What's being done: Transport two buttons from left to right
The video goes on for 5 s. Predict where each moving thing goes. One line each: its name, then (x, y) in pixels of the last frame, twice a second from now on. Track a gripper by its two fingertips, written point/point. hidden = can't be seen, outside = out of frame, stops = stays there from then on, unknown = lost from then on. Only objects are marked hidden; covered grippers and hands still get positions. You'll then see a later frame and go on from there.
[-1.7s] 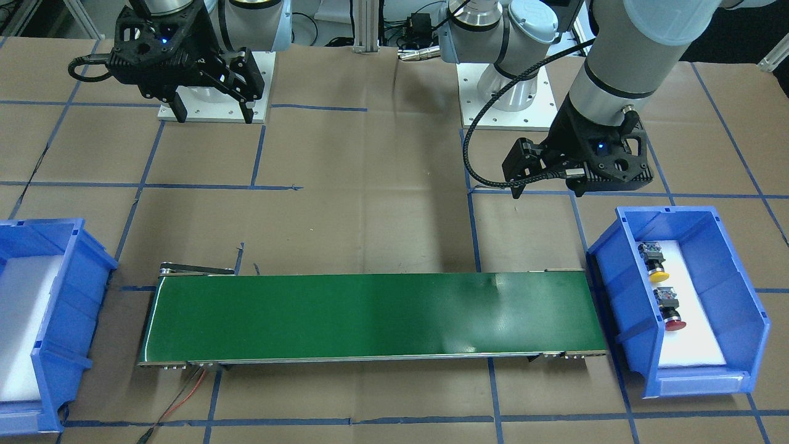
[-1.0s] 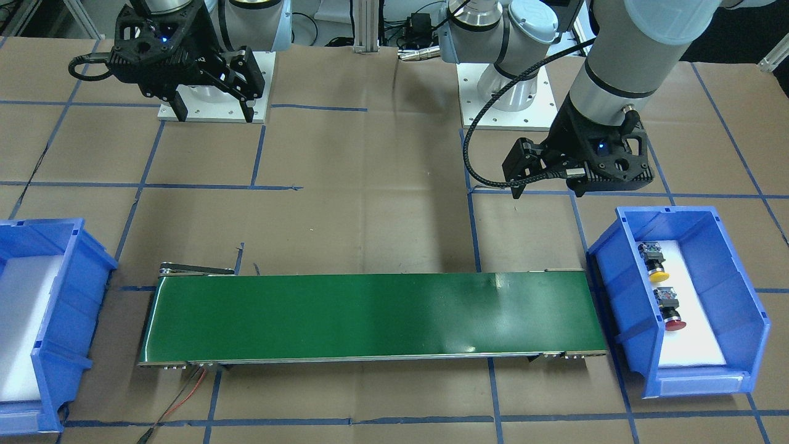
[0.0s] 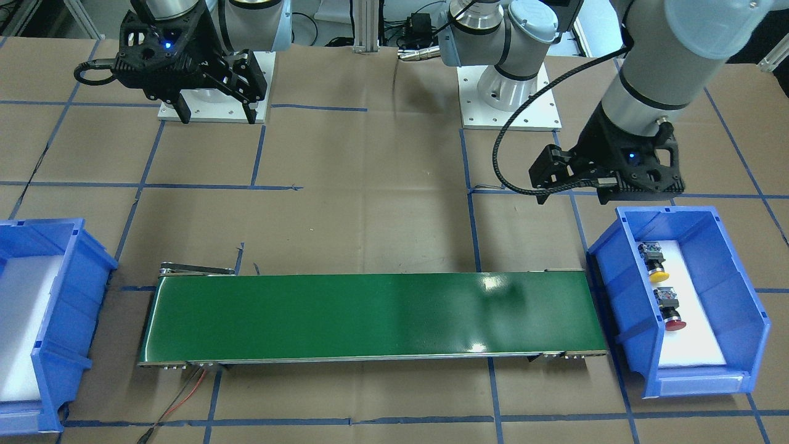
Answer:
yellow push button: (653, 261) (653, 261) (653, 261) (653, 261) (653, 261) (653, 261) (653, 261) (653, 261) (654, 261) (666, 256) (687, 249)
robot's left gripper: (598, 200)/(542, 200) (706, 204)/(653, 204) (747, 200)/(698, 200) (732, 224)/(686, 224) (704, 243)/(661, 244) (687, 258)/(646, 258) (669, 264)/(629, 265) (666, 263)/(627, 263) (656, 265)/(638, 265) (674, 262)/(656, 262) (721, 246)/(701, 246)

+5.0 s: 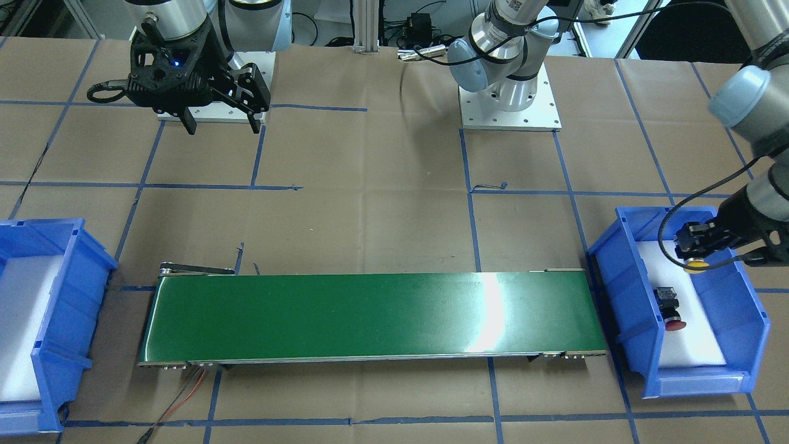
yellow push button: (692, 247) (648, 265) (605, 284) (568, 297) (534, 309) (524, 310) (515, 310) (506, 310) (495, 310) (484, 310) (473, 310)
robot's left gripper: (716, 247)/(697, 247) (729, 257)/(708, 257) (640, 282)/(617, 284) (563, 296)/(542, 299) (543, 307)/(524, 311) (536, 308)/(517, 312) (557, 305)/(515, 313) (586, 278)/(534, 287) (634, 266)/(579, 272) (717, 268)/(663, 270) (752, 274)/(702, 273)

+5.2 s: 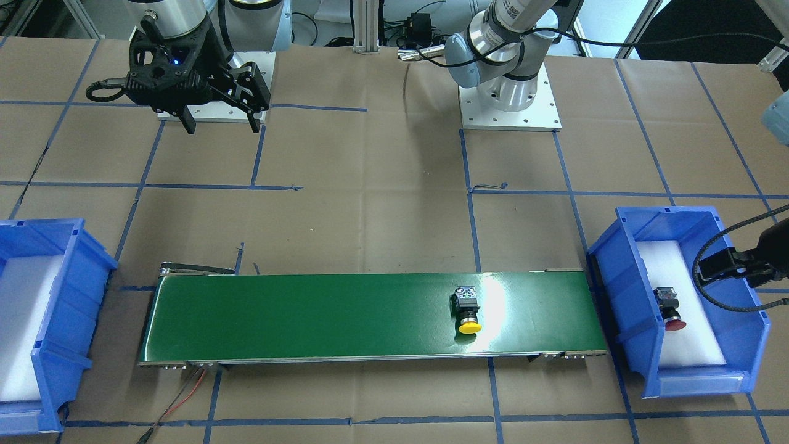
yellow push button: (467, 310) (456, 310) (444, 311) (432, 311) (420, 311) (408, 311) (396, 311) (384, 312) (372, 312) (359, 312) (346, 312)
red push button: (669, 308) (669, 308) (669, 308) (669, 308) (671, 307) (673, 305) (694, 285) (721, 259) (691, 255) (639, 259) (600, 268)
robot's left gripper: (747, 282)/(699, 282) (733, 300)/(686, 301) (709, 312)/(666, 312) (689, 312)/(647, 312) (684, 310)/(648, 310) (676, 310)/(658, 310) (699, 293)/(679, 293) (733, 260)/(711, 260) (718, 258)/(693, 258) (659, 264)/(633, 263) (605, 268)/(580, 268)

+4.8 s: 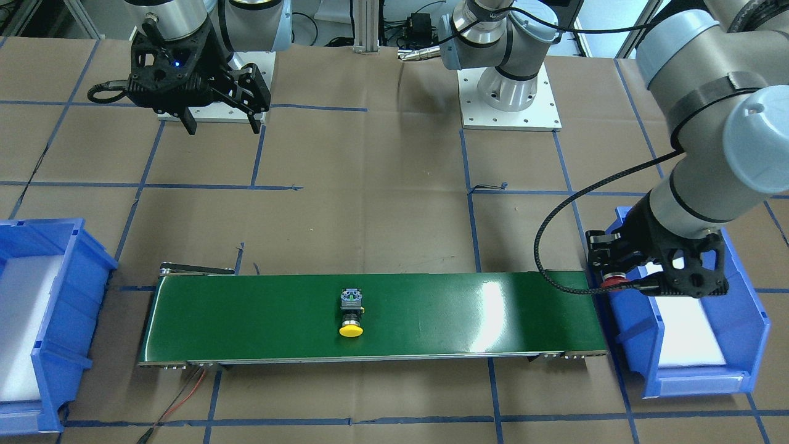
yellow push button: (351, 312) (339, 313) (326, 313) (313, 313) (301, 313) (291, 313) (275, 314) (258, 315) (243, 316) (227, 317) (130, 297)
red push button: (608, 261) (587, 278) (567, 295) (557, 304) (551, 308) (541, 308) (525, 308) (510, 309) (498, 309) (485, 310) (475, 310)
robot's left gripper: (622, 266)/(596, 266) (589, 275)/(566, 275) (574, 298)/(552, 298) (566, 307)/(545, 307) (562, 309)/(539, 309) (589, 305)/(540, 307) (596, 261)/(543, 264) (568, 207)/(513, 210) (563, 188)/(507, 190) (565, 183)/(509, 184) (564, 181)/(509, 182)
robot's right gripper: (257, 131)/(199, 133) (257, 131)/(199, 132) (257, 135)/(199, 136) (258, 185)/(200, 187) (263, 222)/(207, 223) (269, 261)/(215, 262) (274, 294)/(221, 294) (280, 305)/(229, 306) (280, 305)/(233, 305) (247, 305)/(224, 305) (145, 285)/(117, 285)

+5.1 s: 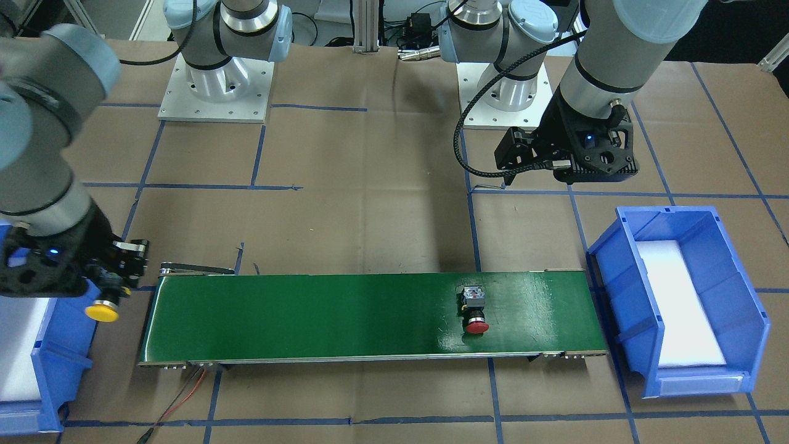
yellow push button: (108, 292) hidden hidden hidden (43, 286) stops
red push button: (473, 310) (462, 310) (450, 311) (438, 311) (426, 311) (414, 311) (401, 312) (390, 312) (380, 312) (369, 312) (356, 312)
robot's right gripper: (117, 278)/(89, 278) (15, 263)/outside (7, 287)/outside (48, 288)/(26, 291) (65, 278)/(44, 282) (67, 278)/(40, 282) (49, 282)/(15, 287) (20, 266)/outside (51, 252)/outside (165, 247)/(99, 245) (233, 237)/(170, 234)

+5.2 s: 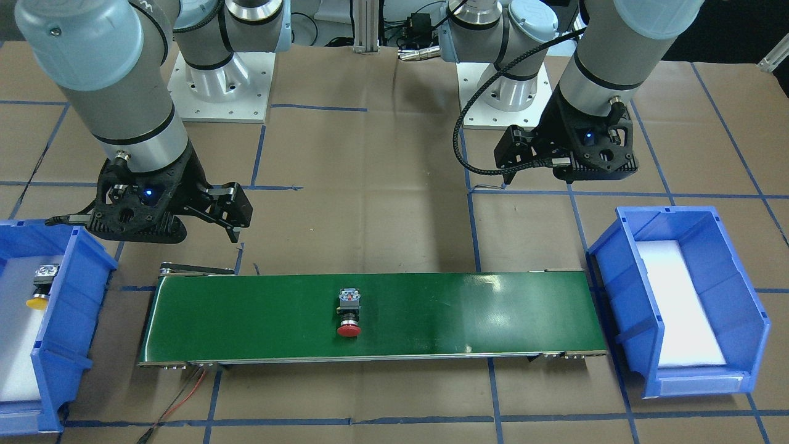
red push button: (349, 312) (334, 313) (321, 313) (308, 313) (296, 313) (282, 314) (269, 314) (259, 314) (253, 314) hidden hidden
robot's right gripper: (236, 237)/(173, 234) (238, 238)/(175, 235) (244, 236)/(185, 233) (250, 242)/(193, 238) (257, 253)/(202, 249) (268, 280)/(215, 277) (273, 306)/(222, 303) (281, 318)/(232, 316) (274, 303)/(242, 301) (253, 289)/(231, 288) (130, 280)/(103, 281)

